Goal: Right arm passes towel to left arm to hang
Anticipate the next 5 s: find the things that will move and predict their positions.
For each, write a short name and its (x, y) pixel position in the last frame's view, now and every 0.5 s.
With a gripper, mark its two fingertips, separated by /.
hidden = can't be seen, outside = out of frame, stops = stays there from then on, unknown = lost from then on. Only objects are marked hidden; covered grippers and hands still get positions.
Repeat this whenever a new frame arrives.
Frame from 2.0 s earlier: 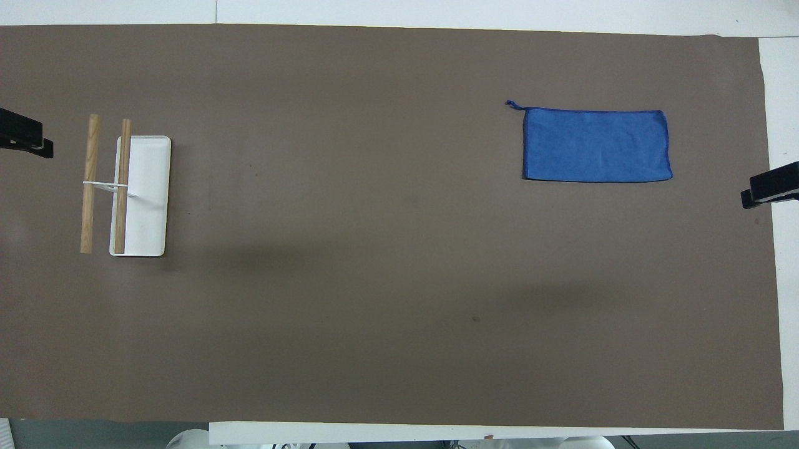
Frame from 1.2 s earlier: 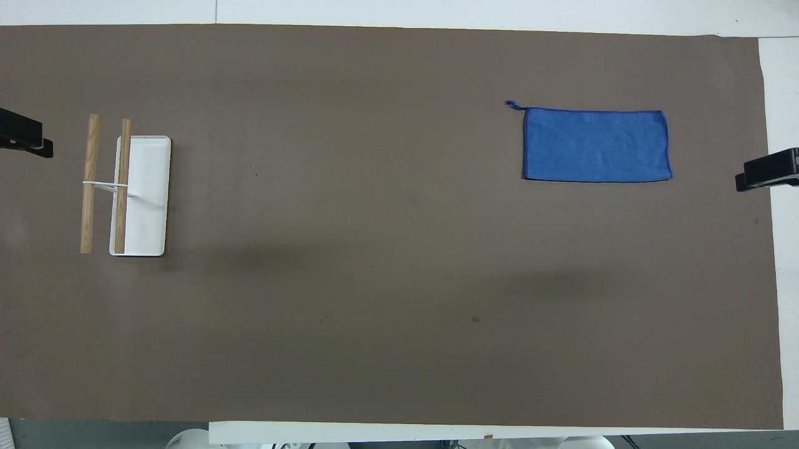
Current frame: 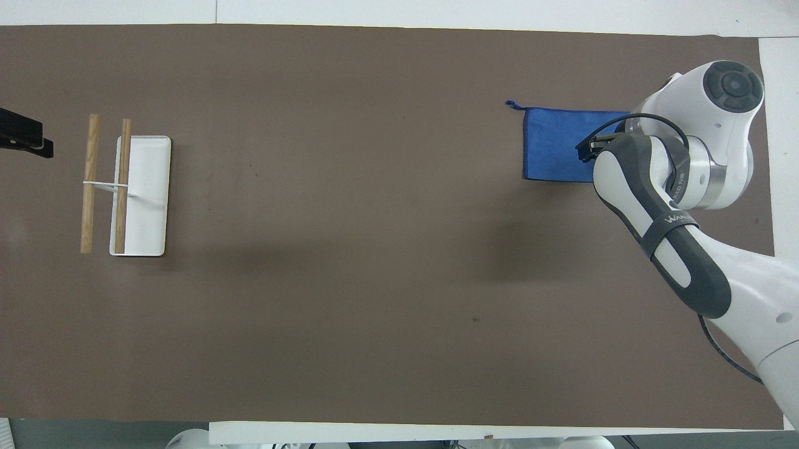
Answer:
blue towel: (597, 145) (597, 145) (597, 145) (594, 146) (572, 155) (517, 173) (411, 194) (361, 205) (352, 205) stops
robot's left gripper: (43, 149)/outside (43, 149)/outside (43, 149)/outside (43, 149)/outside (42, 158)/outside (28, 174)/outside (170, 152)/(116, 187) (270, 173)/(233, 218) (309, 186)/(281, 234) (318, 187)/(302, 218) (314, 202)/(313, 203)
robot's right gripper: (622, 154)/(586, 157) (613, 166)/(580, 170) (621, 172)/(590, 176) (608, 173)/(597, 175) (604, 165)/(602, 165) (542, 161)/(540, 161) (424, 178)/(422, 177) (378, 180)/(377, 178) stops

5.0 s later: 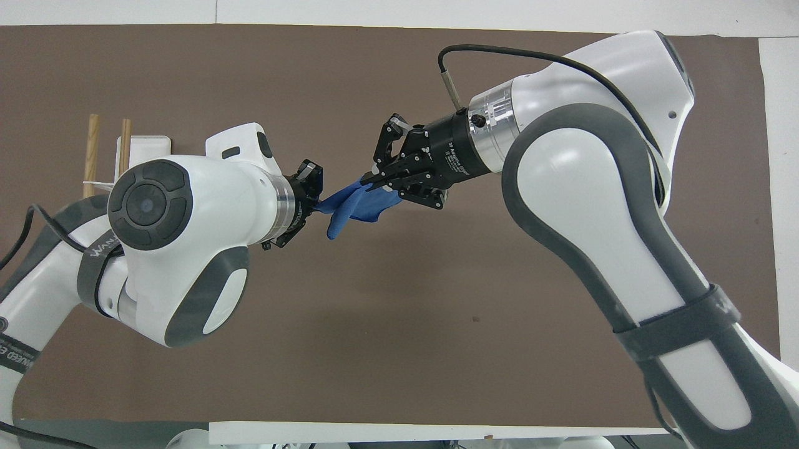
blue towel: (353, 205) (341, 192) (267, 140) (204, 161) (133, 157) (145, 154) (132, 176) (101, 204) (91, 196) (101, 183) (117, 186)
robot's left gripper: (314, 202)/(313, 203) (305, 162)/(304, 163) (240, 118)/(240, 120) (123, 126)/(121, 127) (79, 118)/(78, 119) (98, 116)/(97, 117) (85, 142)/(83, 143) (13, 184)/(12, 186) outside (20, 132)/(20, 133) (27, 142)/(21, 152)
robot's right gripper: (372, 180)/(371, 178) (384, 180)/(372, 164) (512, 155)/(463, 141) (694, 130)/(634, 123) outside/(748, 165) outside/(772, 174) outside/(762, 177) outside/(760, 177) outside/(740, 177) outside/(737, 178) outside/(733, 181)

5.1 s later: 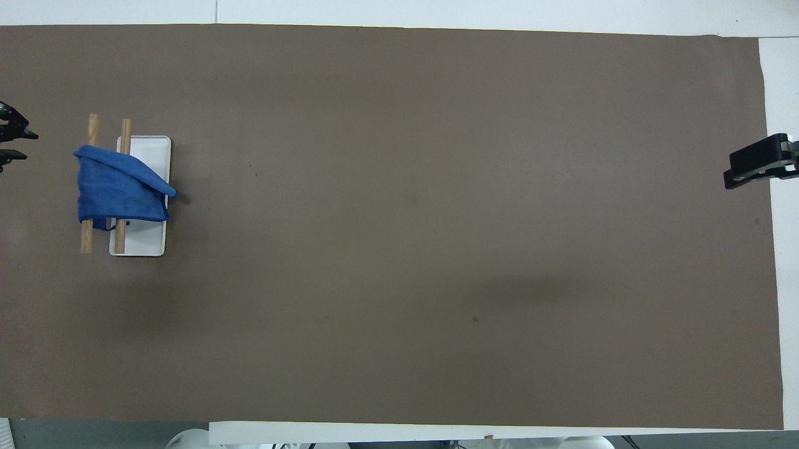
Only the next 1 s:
robot's left gripper: (25, 134)/(15, 152) (21, 109)/outside (38, 121)/outside

